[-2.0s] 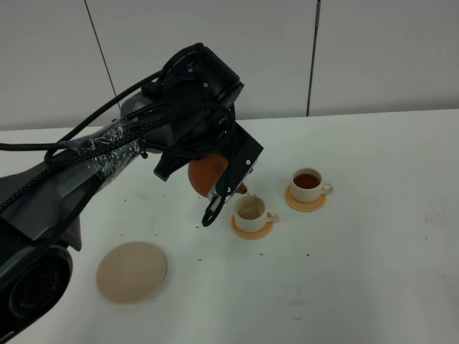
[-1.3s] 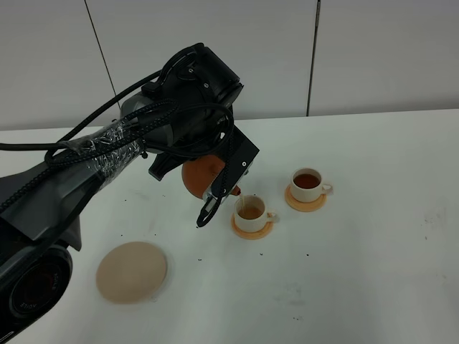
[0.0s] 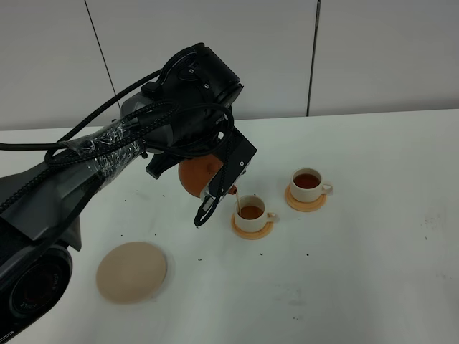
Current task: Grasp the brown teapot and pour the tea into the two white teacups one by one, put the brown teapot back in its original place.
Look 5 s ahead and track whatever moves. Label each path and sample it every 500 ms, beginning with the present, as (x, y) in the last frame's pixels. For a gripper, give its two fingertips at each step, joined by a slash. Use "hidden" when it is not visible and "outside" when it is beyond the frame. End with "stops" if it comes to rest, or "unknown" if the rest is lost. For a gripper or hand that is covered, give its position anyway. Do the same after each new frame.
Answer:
brown teapot: (204, 173) (203, 173) (202, 170) (205, 169) (210, 170) (211, 170) (212, 171) (213, 171) (214, 168) (216, 165) (214, 164)
black robot gripper: (174, 160)/(176, 151) (173, 160)/(175, 151) (172, 157)/(174, 149) (175, 157)/(177, 148) (179, 158)/(181, 149) (180, 158)/(182, 150) (181, 159)/(184, 150) (182, 159)/(185, 150) (184, 154)/(186, 145) (187, 149)/(189, 141) (186, 146)/(189, 138)

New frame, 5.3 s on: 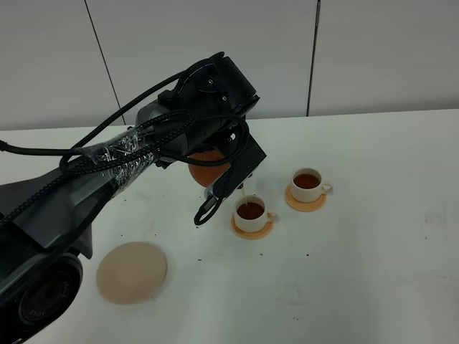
brown teapot: (213, 163) (213, 163) (214, 163) (217, 166) (214, 168) (210, 170) (211, 171) (219, 174) (214, 176) (190, 190) (157, 235)
black robot gripper: (186, 145)/(188, 136) (186, 145)/(188, 136) (186, 145)/(189, 136) (188, 150)/(190, 142) (182, 161)/(184, 152) (177, 171)/(178, 162) (177, 177)/(177, 168) (184, 180)/(184, 171) (178, 183)/(178, 174) (150, 200)/(150, 190) (115, 246)/(116, 236)

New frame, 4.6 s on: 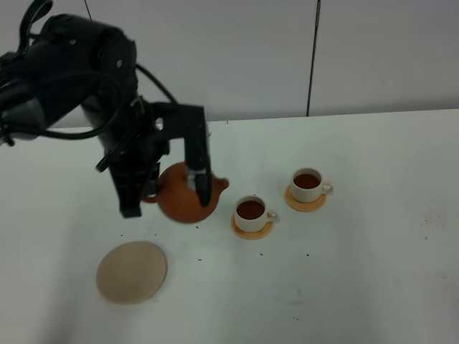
brown teapot: (185, 193) (155, 239) (144, 253) (132, 260) (125, 262) (122, 259) (125, 263) stops
black robot gripper: (144, 203)/(145, 193) (114, 250)/(115, 240) (106, 266)/(106, 256) (96, 274)/(96, 264) (92, 278)/(92, 268) (90, 275)/(89, 265) (94, 280)/(92, 270) (93, 282)/(92, 272) (93, 283)/(91, 272) (94, 284)/(89, 271) (95, 285)/(84, 269)

